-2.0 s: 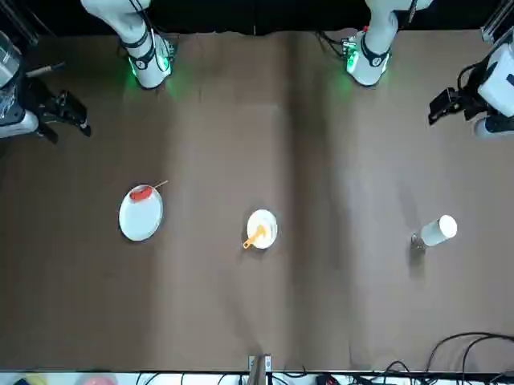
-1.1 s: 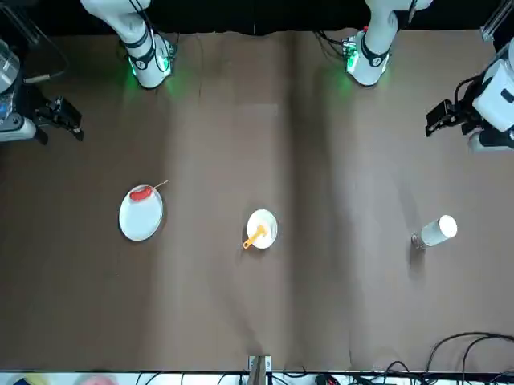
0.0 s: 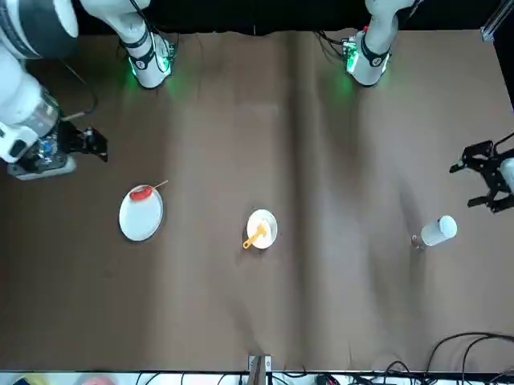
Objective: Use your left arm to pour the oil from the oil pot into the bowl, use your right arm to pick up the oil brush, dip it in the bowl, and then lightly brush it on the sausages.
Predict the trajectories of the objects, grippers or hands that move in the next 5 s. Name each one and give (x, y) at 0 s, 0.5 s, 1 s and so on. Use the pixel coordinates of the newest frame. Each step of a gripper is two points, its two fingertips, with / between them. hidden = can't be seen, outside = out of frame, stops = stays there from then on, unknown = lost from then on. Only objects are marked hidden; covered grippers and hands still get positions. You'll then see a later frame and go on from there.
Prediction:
clear oil pot with white top: (435, 233) (435, 233) (435, 233) (435, 233) (435, 233) (435, 233) (435, 233) (433, 236) (431, 238) (418, 248) (392, 262)
left gripper: (72, 164)/(106, 161) (94, 164)/(125, 159) (92, 164)/(124, 160) (83, 167)/(116, 163) (80, 168)/(112, 164) (80, 168)/(112, 164) (81, 168)/(114, 163) (85, 167)/(118, 162) stops
right gripper: (450, 171)/(468, 205) (446, 193)/(458, 231) (457, 201)/(470, 238) (452, 206)/(465, 241) (443, 212)/(455, 246) (432, 218)/(444, 251) (423, 224)/(436, 255) (421, 226)/(434, 256) (420, 229)/(431, 256) (407, 240)/(416, 263) (382, 251)/(391, 275)

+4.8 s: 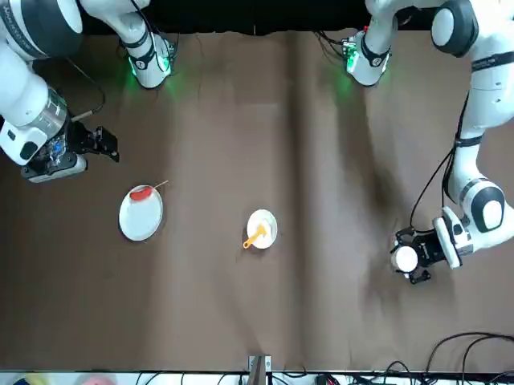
clear oil pot with white top: (404, 258) (372, 266) (328, 245) (296, 230) (292, 228) (288, 227) (287, 227) (287, 227) (297, 229) (310, 232) (341, 231)
left gripper: (85, 166)/(118, 161) (91, 164)/(123, 160) (90, 165)/(122, 160) (90, 165)/(122, 160) (97, 167)/(127, 162) (110, 172)/(137, 166) (143, 198)/(167, 191) (172, 224)/(194, 216) (193, 238)/(212, 229) (213, 248)/(228, 240) (229, 252)/(241, 243)
right gripper: (394, 249)/(402, 272) (364, 254)/(373, 279) (324, 233)/(325, 258) (296, 219)/(292, 243) (292, 217)/(287, 241) (288, 217)/(284, 239) (286, 217)/(282, 239) (286, 217)/(282, 239) (296, 218)/(294, 241) (310, 221)/(309, 244) (341, 219)/(342, 248)

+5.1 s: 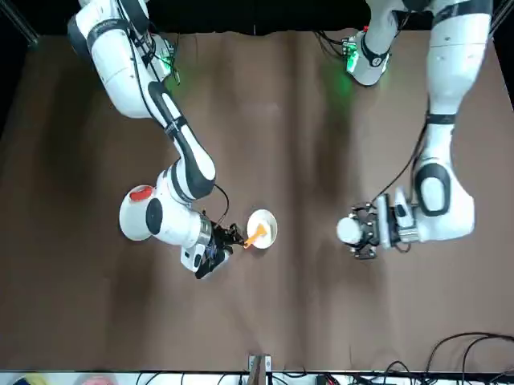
clear oil pot with white top: (352, 230) (388, 232) (407, 242) (433, 242) (436, 242) (437, 240) (441, 242) stops
left gripper: (232, 252)/(244, 243) (236, 254)/(245, 247) (242, 252)/(249, 246) (244, 252)/(251, 246) (244, 252)/(251, 246) (245, 250)/(251, 245) stops
right gripper: (352, 217)/(353, 249) (384, 220)/(385, 247) (398, 230)/(403, 257) (421, 232)/(431, 258) (423, 232)/(435, 258) (424, 229)/(437, 257) (433, 228)/(451, 259) (463, 223)/(481, 254) (454, 228)/(463, 264) (417, 221)/(425, 260) (388, 189)/(401, 213)

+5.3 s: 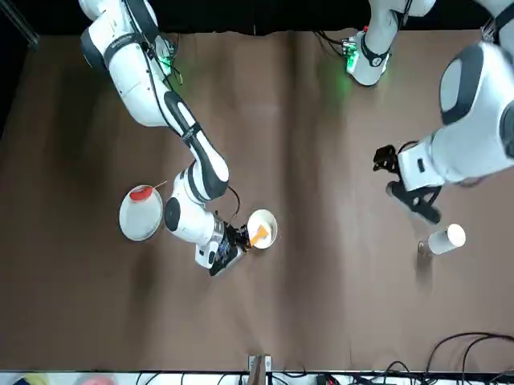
orange oil brush: (259, 235) (259, 235) (259, 236) (258, 236) (250, 226) (211, 213) (148, 208) (140, 193) (140, 197) (139, 203) (132, 203)
left gripper: (248, 249)/(251, 245) (249, 249)/(252, 245) (249, 250)/(252, 246) (249, 249)/(252, 246) (241, 239)/(243, 236) (202, 232)/(203, 228) (141, 230)/(143, 224) (136, 214)/(138, 210) (134, 216)/(136, 212) (132, 221)/(133, 217) (125, 222)/(126, 218)
right gripper: (373, 169)/(390, 183) (391, 150)/(404, 154) (409, 131)/(418, 126) (411, 133)/(419, 128) (421, 135)/(428, 130) (425, 136)/(432, 131) stops

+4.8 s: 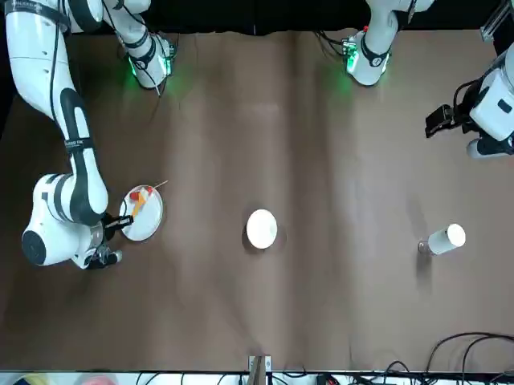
orange oil brush: (139, 203) (124, 203) (128, 205) (143, 205) (148, 200) (130, 204) (142, 211) (201, 218) (239, 227) (253, 233) (255, 239)
left gripper: (132, 221)/(133, 217) (117, 222)/(118, 218) (128, 221)/(128, 217) (145, 222)/(145, 218) (149, 218)/(149, 214) (130, 221)/(129, 217) (138, 227)/(138, 223) (191, 234)/(192, 230) (227, 241)/(227, 236) (241, 244)/(241, 239) (243, 249)/(244, 244)

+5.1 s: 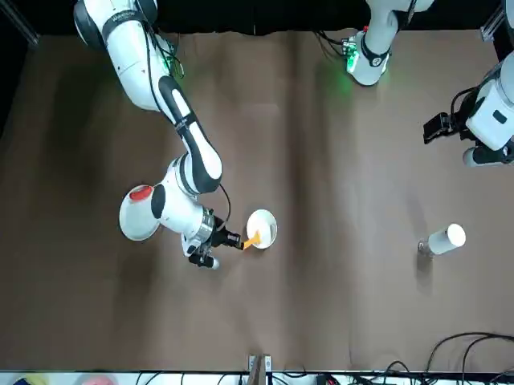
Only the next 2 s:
left gripper: (243, 249)/(244, 245) (242, 251)/(247, 249) (185, 227)/(191, 225) (124, 202)/(130, 198) (94, 162)/(101, 159)

